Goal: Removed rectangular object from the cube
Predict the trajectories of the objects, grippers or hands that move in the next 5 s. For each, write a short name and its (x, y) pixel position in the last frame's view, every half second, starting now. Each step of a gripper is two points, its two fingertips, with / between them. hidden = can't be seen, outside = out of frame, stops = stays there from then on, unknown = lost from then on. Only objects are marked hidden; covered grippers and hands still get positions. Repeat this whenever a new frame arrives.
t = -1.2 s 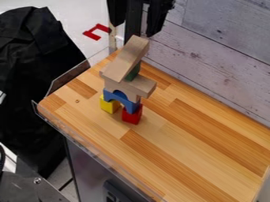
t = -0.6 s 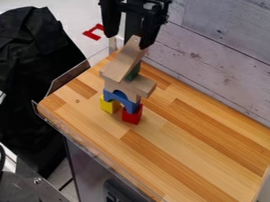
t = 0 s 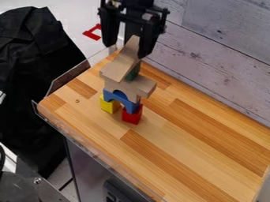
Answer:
rectangular wooden plank: (126, 59) (122, 58) (119, 57) (120, 48) (135, 38) (159, 34) (188, 57) (216, 87) (231, 115) (217, 127) (209, 139)
black robot gripper: (108, 46)/(142, 57) (105, 56)/(134, 65) (104, 59)/(128, 68) (105, 50)/(130, 58) (120, 40)/(145, 49) (144, 36)/(169, 44) (174, 59)/(197, 70) (201, 88)/(224, 102) (214, 116)/(239, 131) (201, 128)/(224, 142) (193, 141)/(215, 154)

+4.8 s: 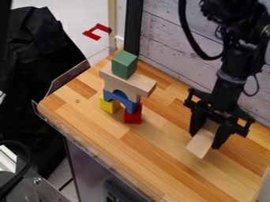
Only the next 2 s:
rectangular wooden plank: (209, 134) (209, 147) (207, 159) (207, 161) (207, 162)
black robot gripper: (193, 135)/(215, 148) (193, 149)/(214, 162) (192, 160)/(212, 174) (195, 132)/(228, 148) (185, 80)/(223, 93)

